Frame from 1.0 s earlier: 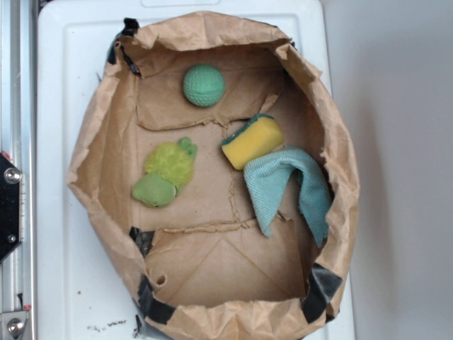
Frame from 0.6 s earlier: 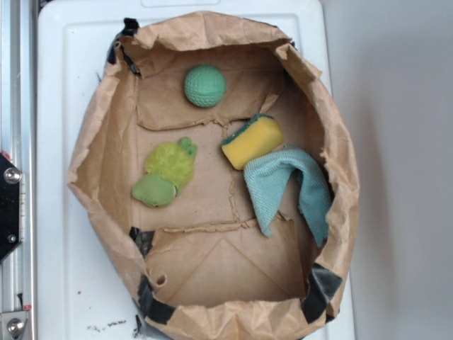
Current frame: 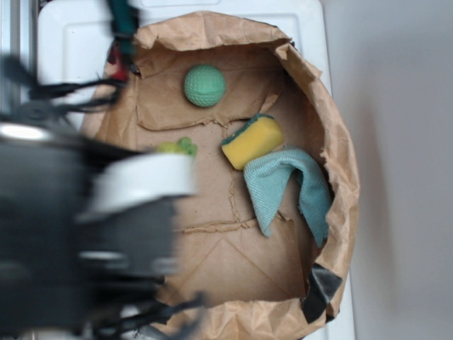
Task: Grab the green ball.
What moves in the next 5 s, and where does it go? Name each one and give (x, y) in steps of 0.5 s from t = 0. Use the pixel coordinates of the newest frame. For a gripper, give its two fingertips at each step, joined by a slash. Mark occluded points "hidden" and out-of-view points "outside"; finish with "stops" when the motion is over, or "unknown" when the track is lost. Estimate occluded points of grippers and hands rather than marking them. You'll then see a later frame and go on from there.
yellow and green sponge: (253, 142) (253, 142) (253, 142) (253, 142) (253, 142) (253, 142) (257, 136) (261, 129) (263, 127) (262, 128) (262, 131)
black robot gripper: (74, 205)/(131, 297) (149, 135)/(208, 211) (166, 108)/(232, 151) (178, 112)/(245, 143) (180, 116)/(250, 137) (186, 127)/(254, 140) (188, 120)/(258, 138) (187, 109)/(260, 134) (183, 103)/(258, 131) (171, 98)/(250, 124) (160, 90)/(233, 109)

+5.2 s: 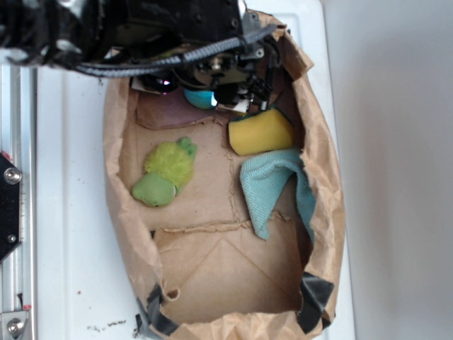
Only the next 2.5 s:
yellow and green sponge: (261, 132) (261, 133) (259, 136) (257, 140) (259, 132) (259, 132)
black robot gripper: (156, 86)/(226, 103) (160, 90)/(227, 103) (163, 96)/(222, 112) (166, 102)/(217, 120) (159, 106)/(202, 139) (170, 136)/(209, 188)

